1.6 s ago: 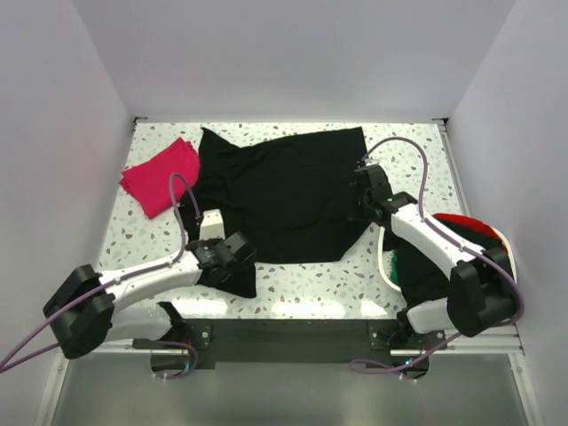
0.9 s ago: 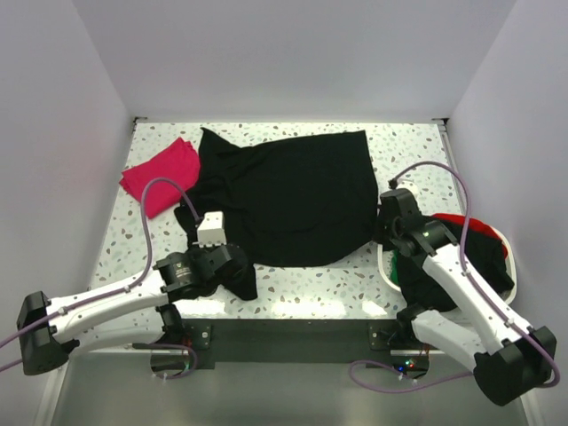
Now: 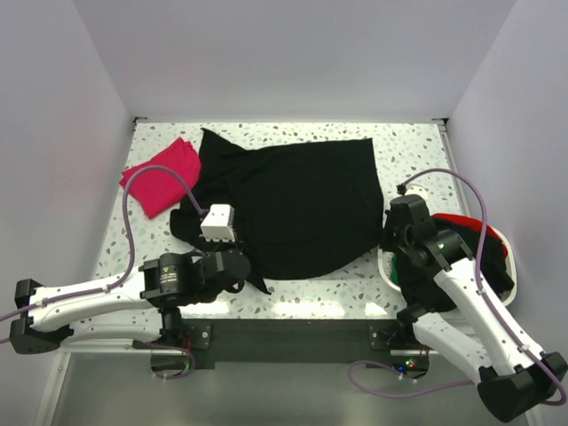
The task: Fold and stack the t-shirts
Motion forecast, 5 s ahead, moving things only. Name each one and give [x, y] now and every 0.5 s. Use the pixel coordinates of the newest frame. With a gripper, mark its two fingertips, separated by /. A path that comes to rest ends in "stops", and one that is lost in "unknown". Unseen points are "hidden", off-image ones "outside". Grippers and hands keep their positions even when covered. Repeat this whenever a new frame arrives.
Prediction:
robot's left gripper: [241, 242]/[241, 242] [236, 253]/[236, 253] [242, 258]/[243, 258] [227, 234]/[227, 234] [222, 219]/[222, 219] [214, 199]/[214, 199] [210, 183]/[210, 183] [211, 174]/[211, 174] [207, 168]/[208, 168] [186, 181]/[218, 177] [199, 250]/[224, 237]
robot's right gripper: [383, 238]/[383, 238] [389, 239]/[389, 239] [388, 236]/[388, 236] [382, 232]/[382, 232] [387, 231]/[387, 231] [389, 217]/[389, 217] [390, 208]/[390, 208] [387, 205]/[387, 205] [385, 197]/[385, 197] [367, 179]/[384, 183] [322, 224]/[339, 226]

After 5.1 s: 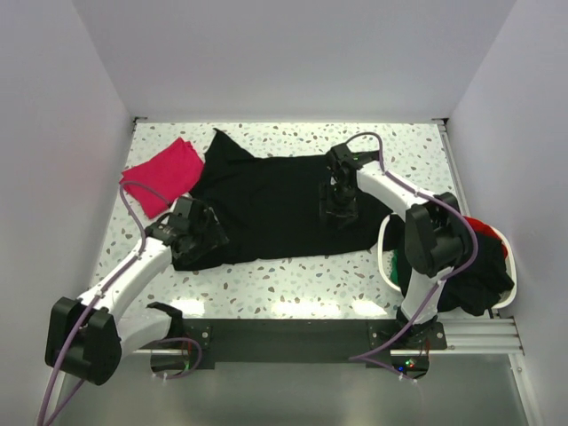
black t-shirt: [276, 206] [276, 206] [277, 207] [277, 207] [277, 208] [277, 208] [276, 209] [268, 220] [262, 228] stops
robot's left gripper: [199, 255]/[225, 241] [191, 274]/[217, 257] [180, 273]/[204, 256] [180, 270]/[190, 263] [176, 272]/[183, 266] [181, 238]/[206, 222] [209, 250]/[235, 235] [193, 257]/[215, 236] [158, 271]/[176, 245] [181, 240]/[203, 219] [190, 259]/[210, 237]
robot's right gripper: [322, 225]/[338, 226] [323, 239]/[339, 241] [328, 239]/[344, 240] [330, 239]/[346, 240] [334, 238]/[350, 238] [328, 224]/[345, 224] [326, 235]/[342, 235] [317, 249]/[334, 247] [304, 268]/[321, 265] [320, 249]/[339, 247] [327, 263]/[345, 262]

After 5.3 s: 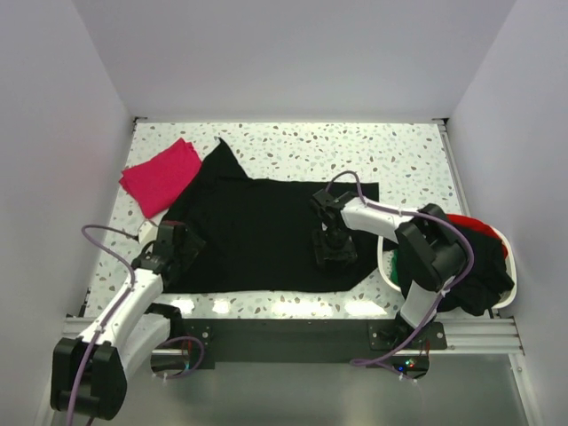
black t-shirt: [260, 233] [258, 235] [258, 235] [258, 235] [258, 235] [258, 235] [258, 235] [259, 234] [257, 234] [251, 236] [247, 238]
robot's left gripper: [181, 269]/[199, 244] [172, 249]/[194, 226] [182, 253]/[204, 232] [182, 259]/[204, 238] [182, 265]/[203, 244] [181, 265]/[202, 244] [174, 256]/[196, 235] [200, 253]/[223, 235] [187, 252]/[204, 229] [176, 254]/[194, 231] [176, 254]/[195, 231]
robot's right gripper: [323, 272]/[341, 270] [285, 225]/[302, 223] [237, 231]/[248, 230] [221, 226]/[232, 225] [228, 225]/[228, 225] [231, 217]/[232, 217] [248, 212]/[260, 210] [324, 244]/[341, 241] [336, 258]/[355, 256] [342, 269]/[356, 268] [336, 274]/[344, 273]

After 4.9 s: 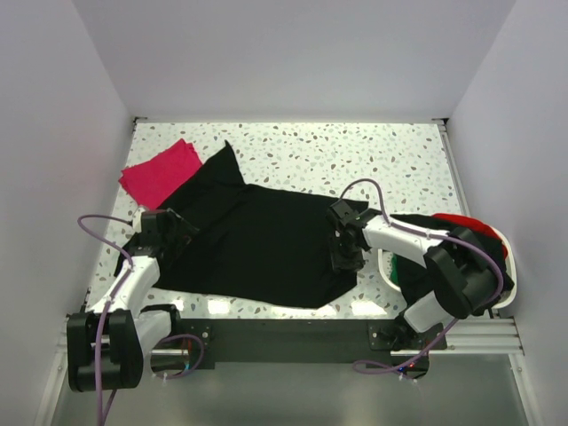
robot's right gripper: [336, 274]/[345, 273] [334, 258]/[337, 257] [324, 253]/[324, 253] [318, 252]/[332, 251] [333, 277]/[348, 275] [329, 282]/[340, 281] [339, 286]/[340, 286] [347, 300]/[358, 299] [333, 285]/[348, 286] [328, 279]/[341, 279] [338, 284]/[338, 284]

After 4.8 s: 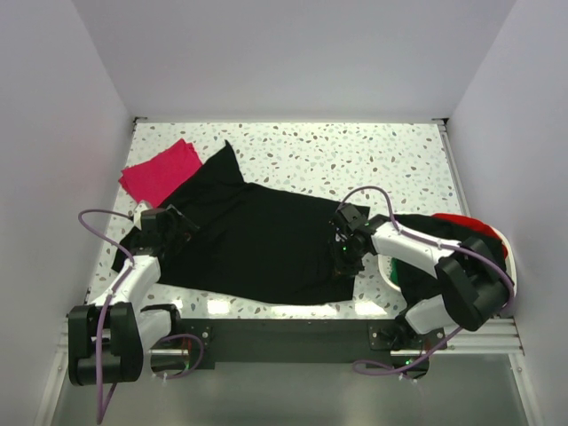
black t-shirt: [246, 238] [246, 238] [247, 239] [248, 240] [247, 241] [247, 242] [250, 244] [256, 243] stops
robot's left gripper: [176, 249]/[195, 228] [176, 249]/[195, 228] [176, 249]/[196, 228] [176, 249]/[196, 228] [175, 251]/[195, 230] [175, 253]/[195, 232] [174, 262]/[197, 241] [191, 250]/[217, 236] [195, 254]/[220, 240] [197, 254]/[220, 236] [197, 265]/[218, 245]
robot's right gripper: [333, 281]/[335, 281] [344, 295]/[345, 295] [345, 309]/[346, 309] [341, 308]/[355, 309] [331, 281]/[348, 283] [330, 284]/[347, 286] [336, 283]/[355, 285] [339, 251]/[360, 251] [329, 260]/[349, 262] [330, 271]/[349, 273] [330, 272]/[349, 275]

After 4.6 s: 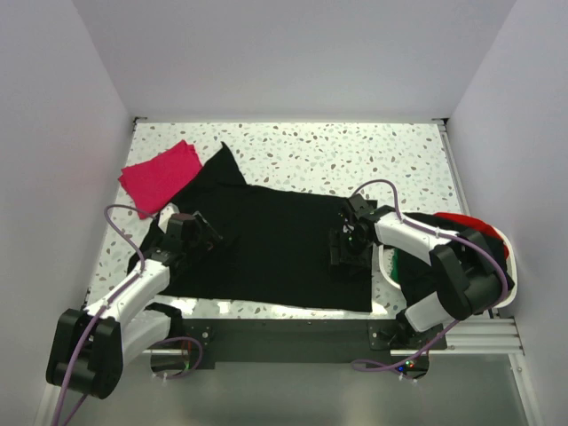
black t-shirt: [256, 243] [255, 246] [255, 249] [255, 252] stops
robot's left gripper: [198, 255]/[220, 237] [195, 269]/[217, 248] [201, 245]/[225, 229] [205, 244]/[229, 229] [205, 250]/[229, 234] [211, 198]/[236, 185] [214, 193]/[240, 182] [217, 188]/[242, 177] [214, 173]/[235, 162] [214, 161]/[228, 154] [218, 159]/[227, 154]
robot's right gripper: [330, 271]/[349, 273] [331, 274]/[351, 276] [323, 252]/[343, 253] [328, 264]/[348, 265] [333, 265]/[354, 266] [346, 215]/[367, 216] [368, 209]/[386, 210] [373, 209]/[380, 210] [374, 210]/[374, 210] stops

